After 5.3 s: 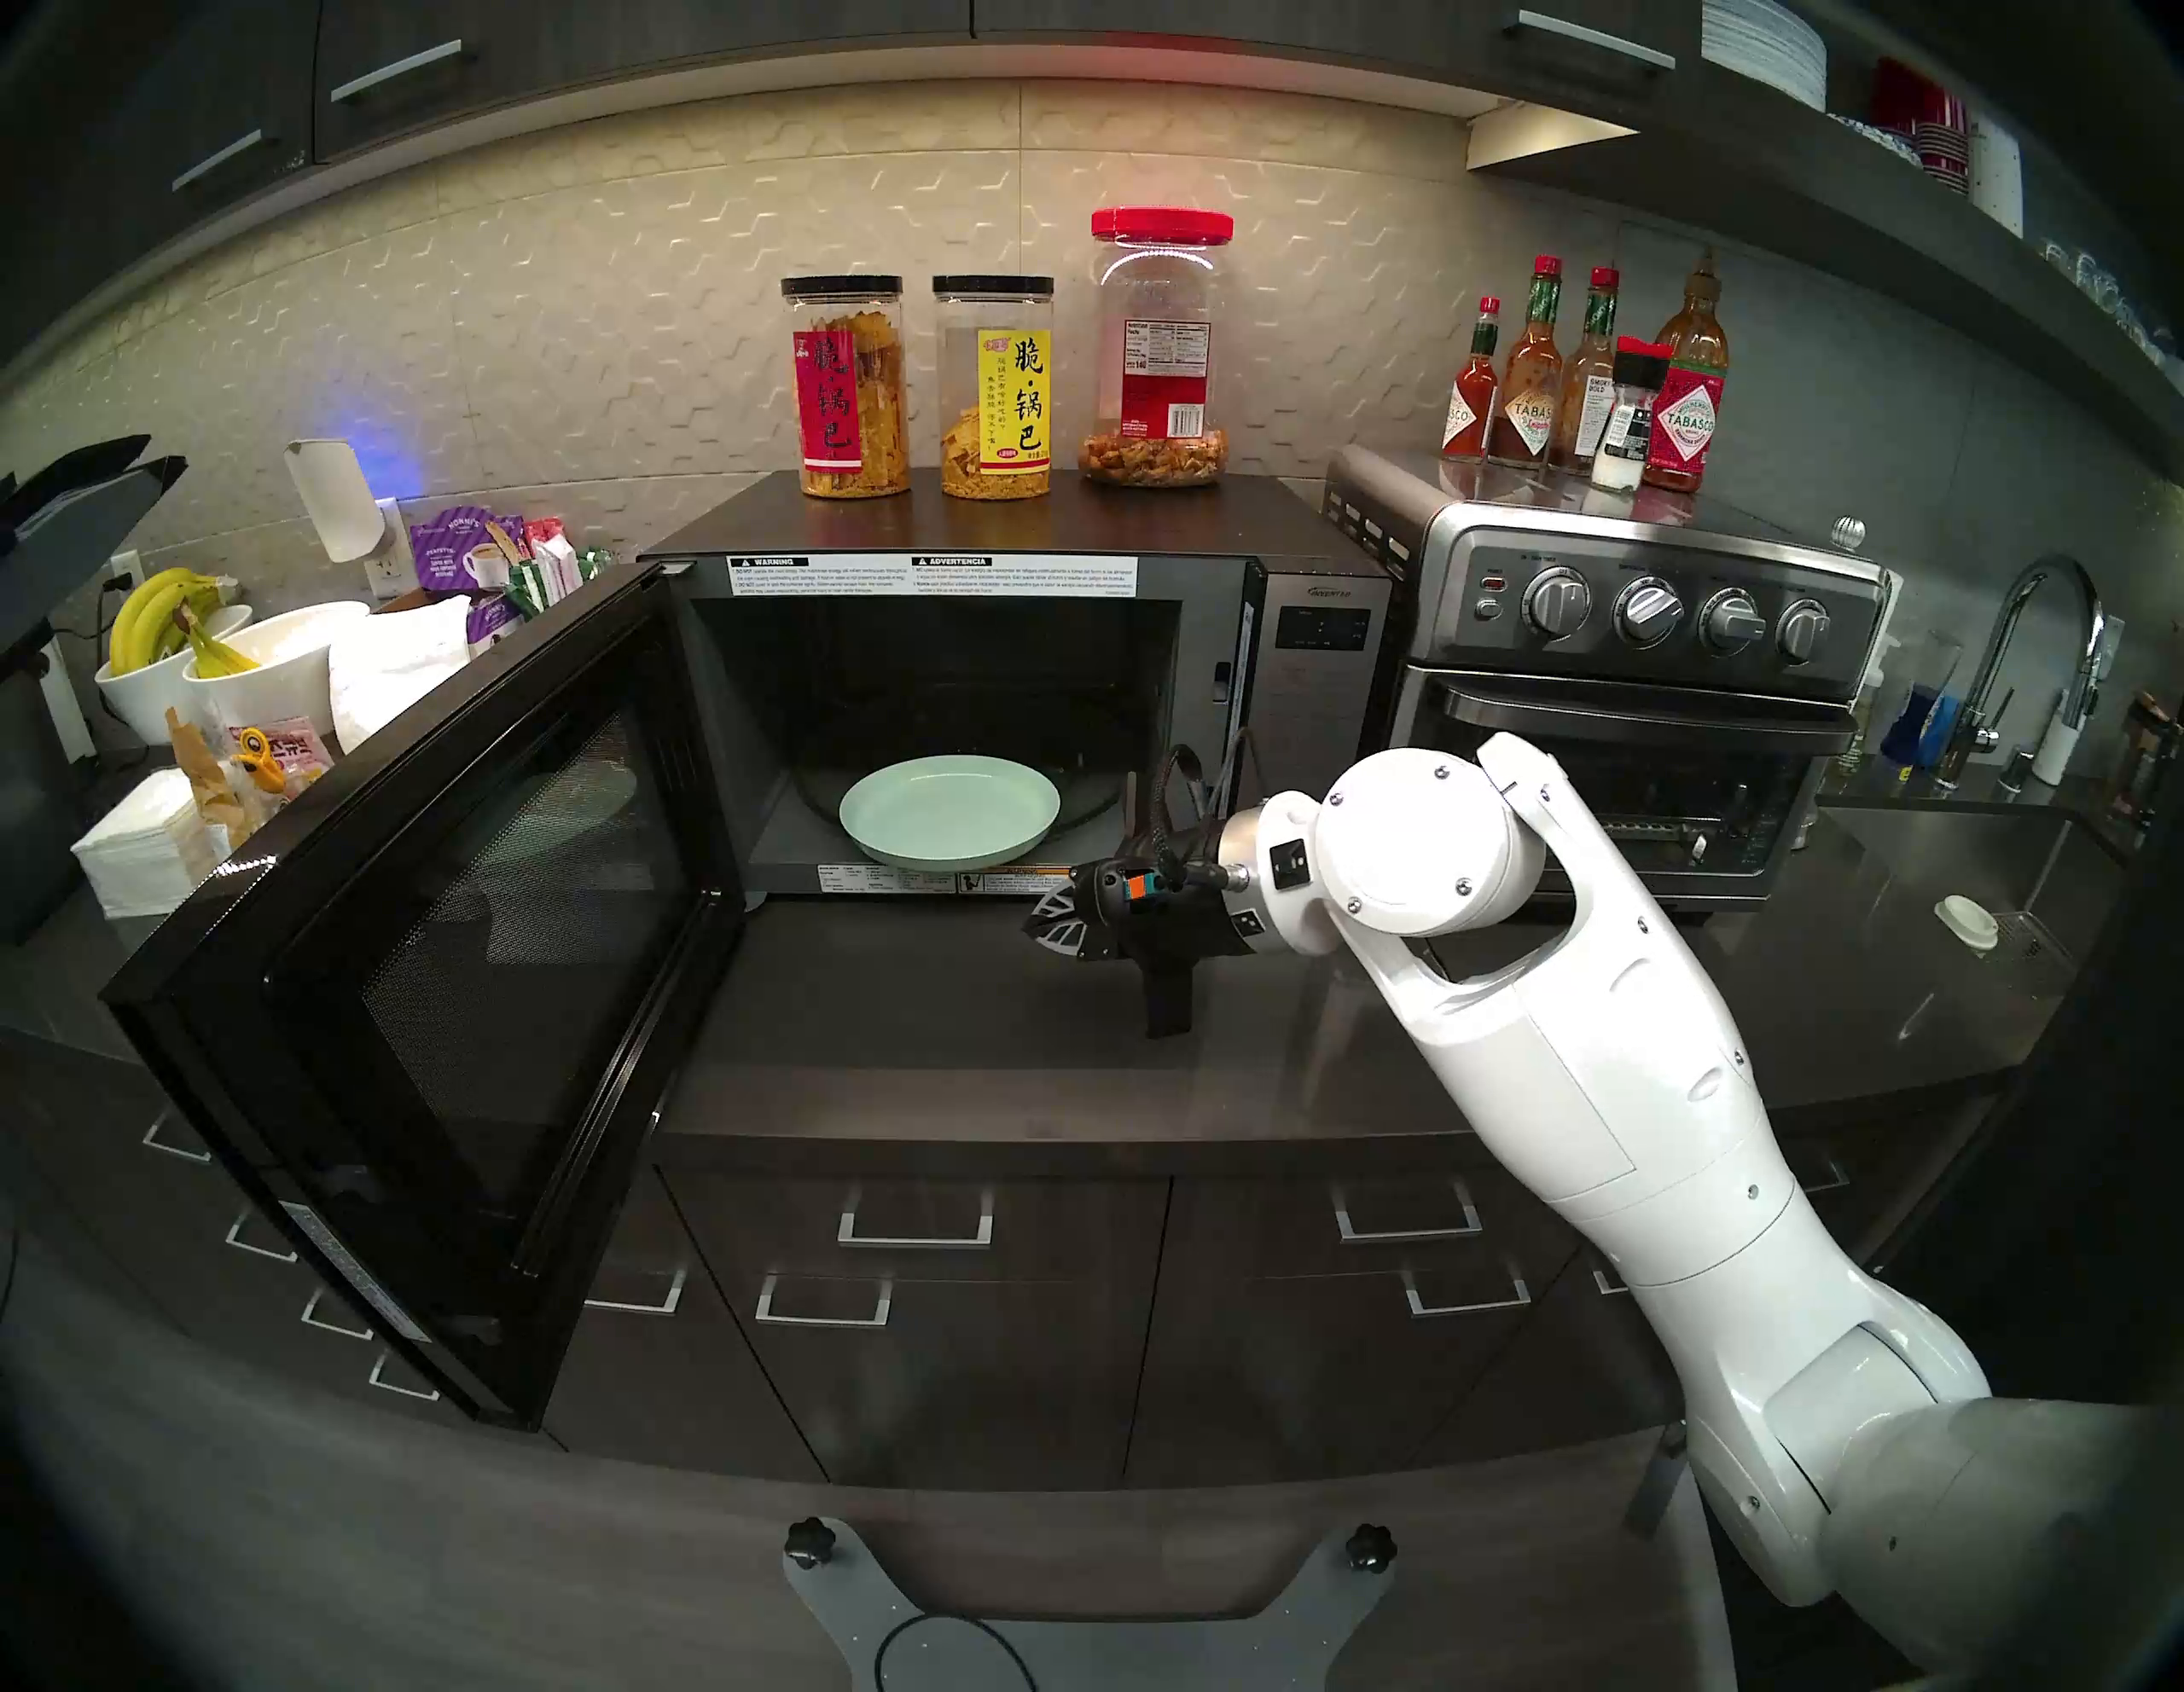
robot's right gripper: [1036, 911]/[1040, 945] [989, 921]/[989, 925] [959, 910]/[959, 914] [959, 901]/[960, 905] [969, 883]/[970, 887] [970, 870]/[970, 873] [969, 853]/[969, 857] [972, 826]/[973, 829] [968, 822]/[968, 825] [951, 815]/[951, 819] [936, 822]/[936, 826]

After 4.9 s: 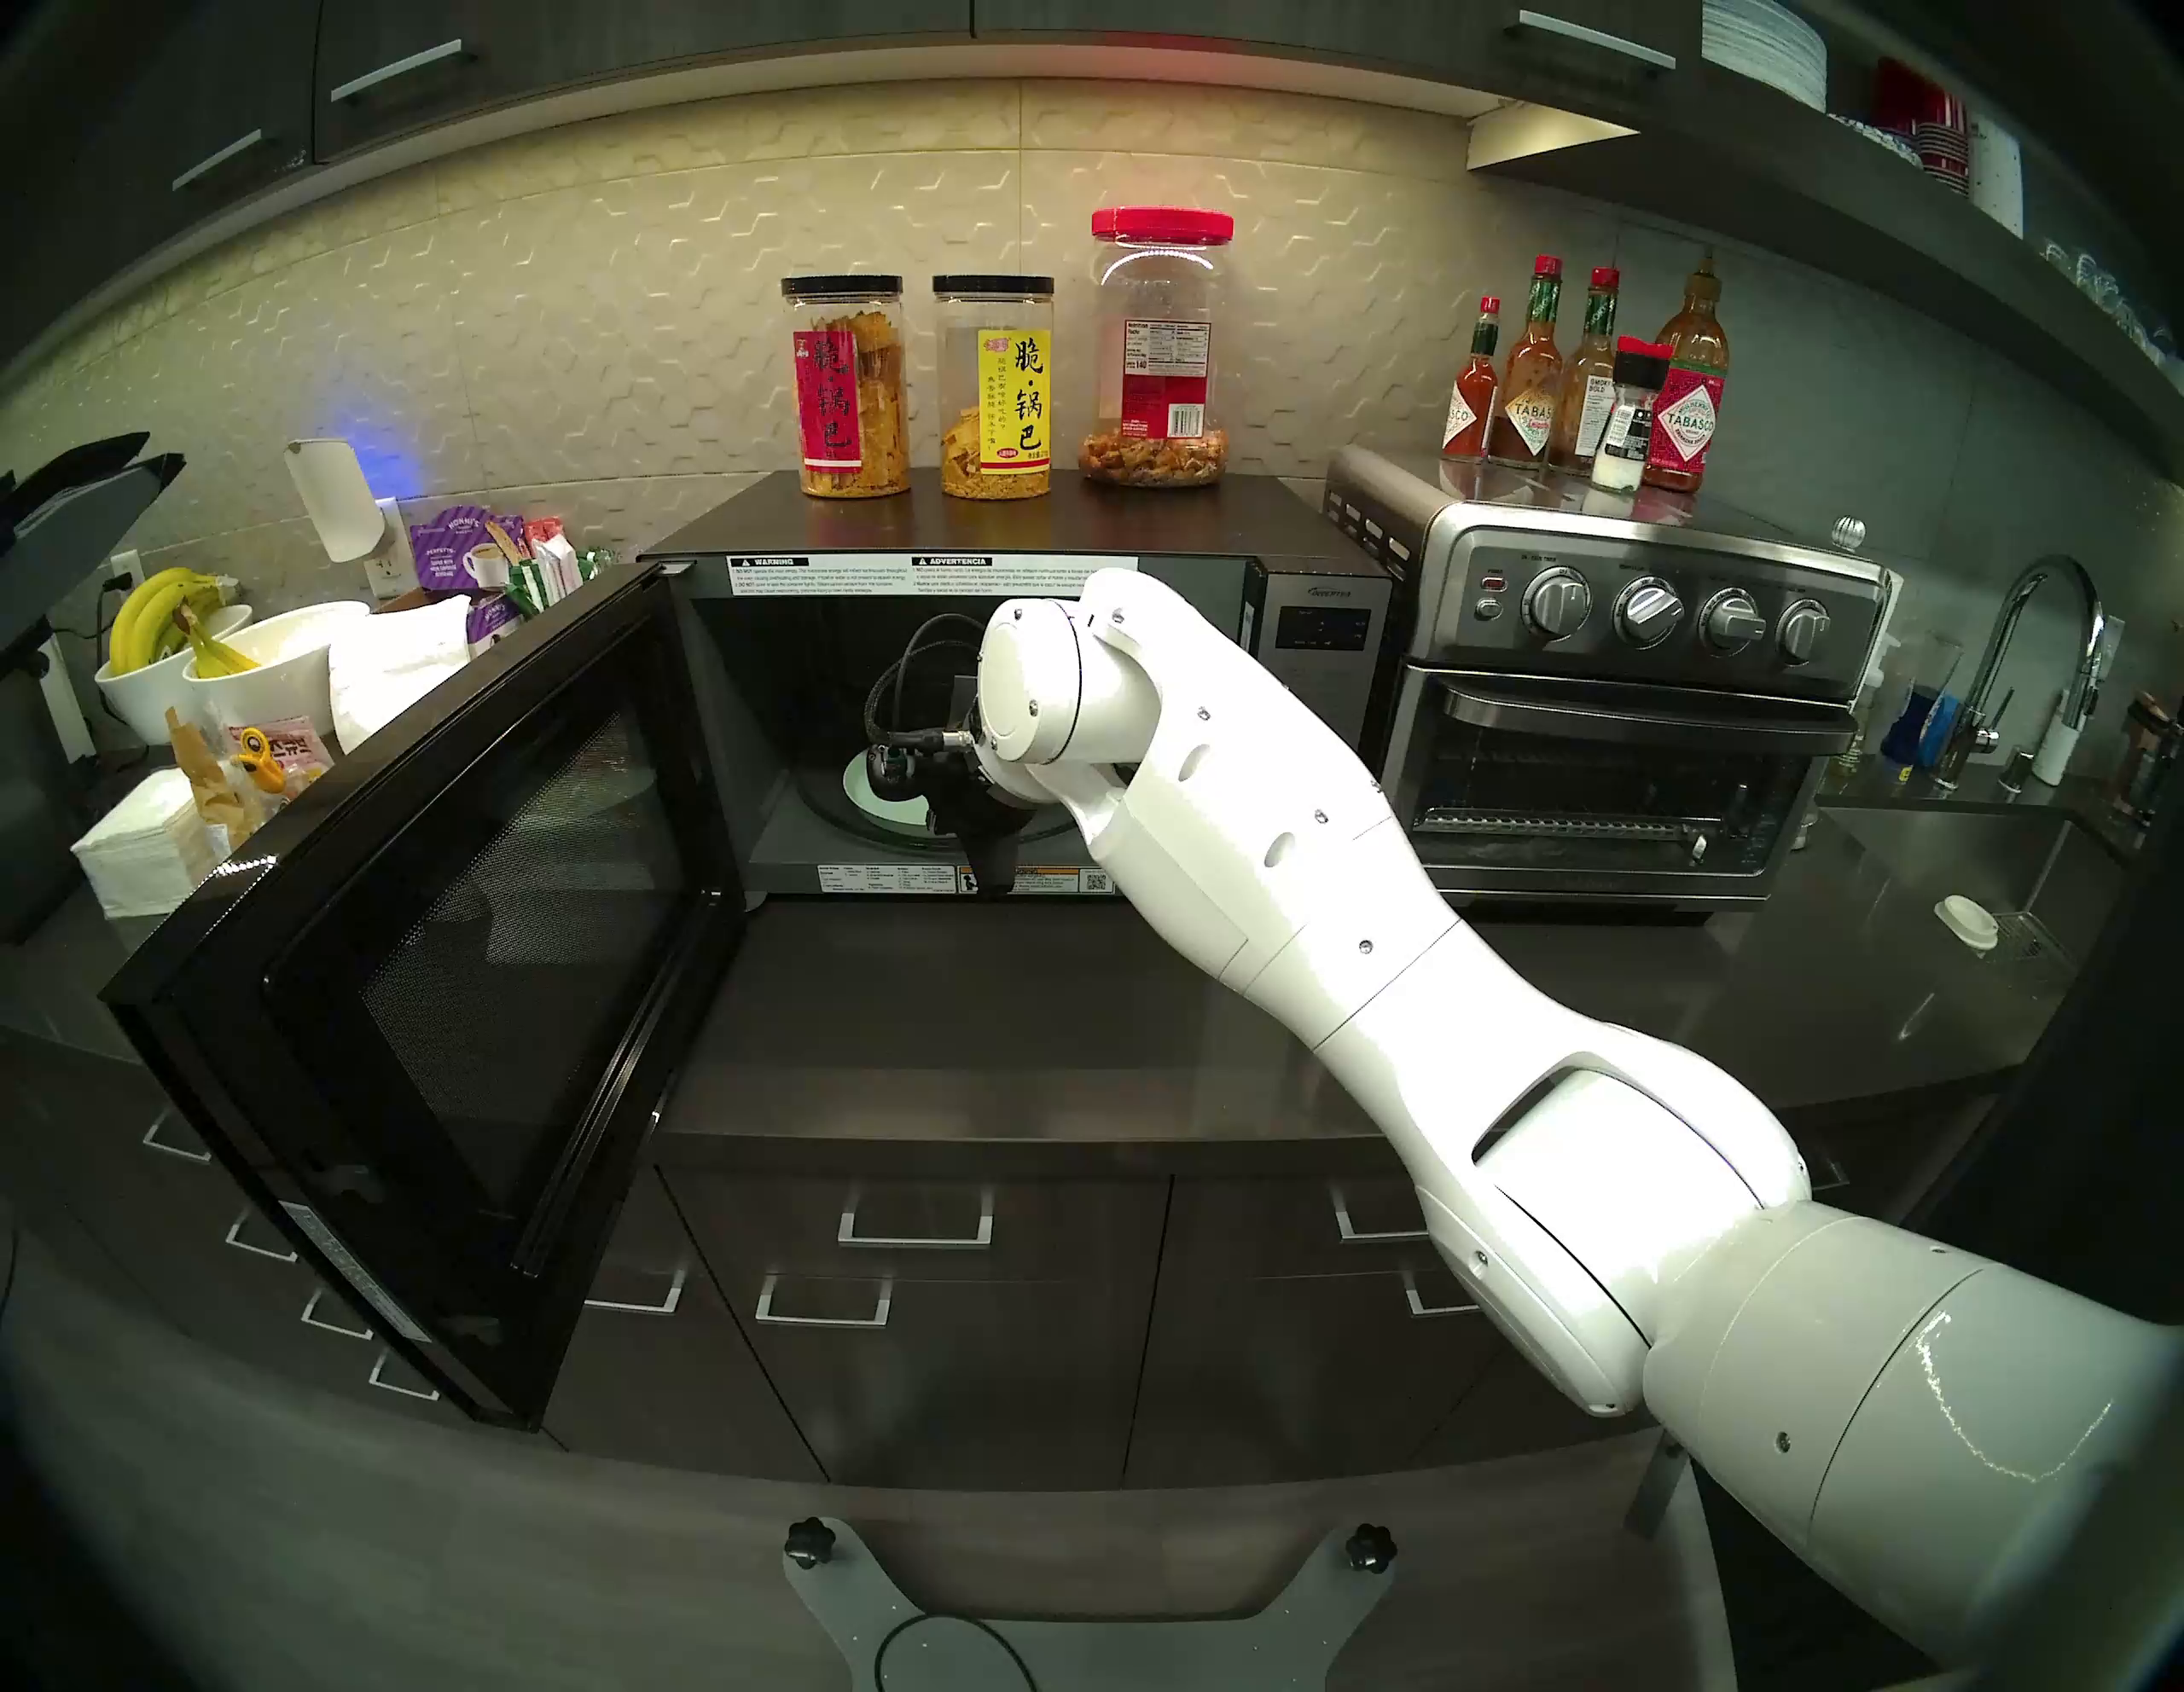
robot's right gripper: [936, 819]/[936, 822] [938, 834]/[938, 838] [947, 848]/[947, 852] [958, 854]/[958, 857] [948, 840]/[948, 843] [954, 836]/[954, 839] [959, 825]/[959, 829] [966, 818]/[966, 821] [955, 812]/[955, 815] [946, 811]/[946, 814] [1018, 818]/[1018, 822]

